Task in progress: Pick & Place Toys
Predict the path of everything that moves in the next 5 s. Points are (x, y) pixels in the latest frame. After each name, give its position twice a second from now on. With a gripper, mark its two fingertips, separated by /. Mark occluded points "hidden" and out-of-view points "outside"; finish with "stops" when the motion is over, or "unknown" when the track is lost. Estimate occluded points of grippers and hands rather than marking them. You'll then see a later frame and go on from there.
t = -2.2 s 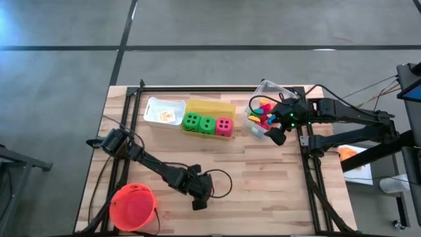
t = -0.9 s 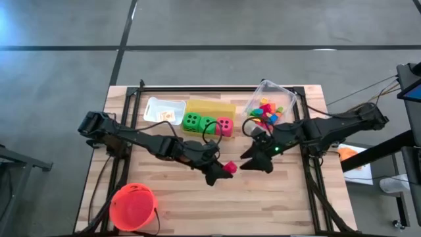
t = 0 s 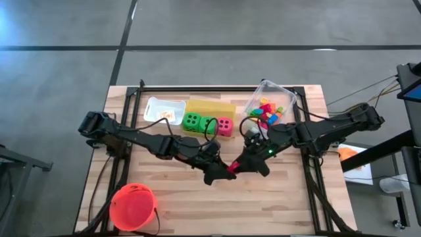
magenta toy block: (234, 167) (234, 167) (233, 158) (232, 148) (232, 139) (246, 114) (260, 98) hidden hidden hidden hidden
robot's left gripper: (235, 173)/(235, 177) (235, 172)/(236, 175) (235, 172)/(236, 181) (231, 166)/(232, 173) (212, 148)/(212, 160) (194, 124)/(193, 140) (191, 118)/(191, 133) (183, 107)/(183, 121) stops
robot's right gripper: (233, 171)/(232, 165) (234, 172)/(232, 168) (235, 172)/(234, 168) (238, 169)/(236, 166) (234, 140)/(233, 137) (242, 108)/(245, 106) (260, 96)/(264, 95) (260, 106)/(264, 104) (257, 113)/(261, 110) (260, 110)/(264, 107) (262, 110)/(266, 106)

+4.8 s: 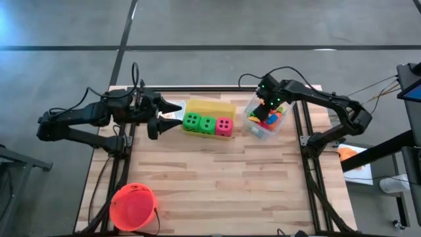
robot's left gripper: (183, 108)/(183, 121) (183, 108)/(183, 121) (183, 108)/(183, 121) (182, 110)/(183, 122) (178, 113)/(181, 127) (172, 124)/(169, 141) (168, 136)/(162, 151) (165, 139)/(158, 154) (166, 140)/(160, 156) (170, 143)/(165, 158) (171, 144)/(166, 158)
robot's right gripper: (261, 111)/(265, 107) (262, 111)/(266, 107) (259, 114)/(266, 107) (257, 112)/(266, 103) (260, 104)/(263, 102) (252, 117)/(252, 115) (257, 152)/(256, 148) (271, 154)/(268, 150) (283, 163)/(279, 159) (285, 170)/(281, 167) (281, 172)/(278, 169)

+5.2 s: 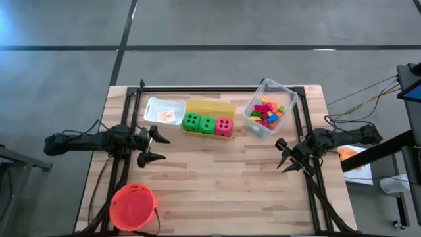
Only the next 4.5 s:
robot's right gripper: (281, 173)/(277, 169) (281, 173)/(277, 169) (281, 173)/(277, 169) (281, 173)/(277, 169) (281, 173)/(277, 169) (275, 165)/(272, 161) (268, 152)/(266, 148) stops

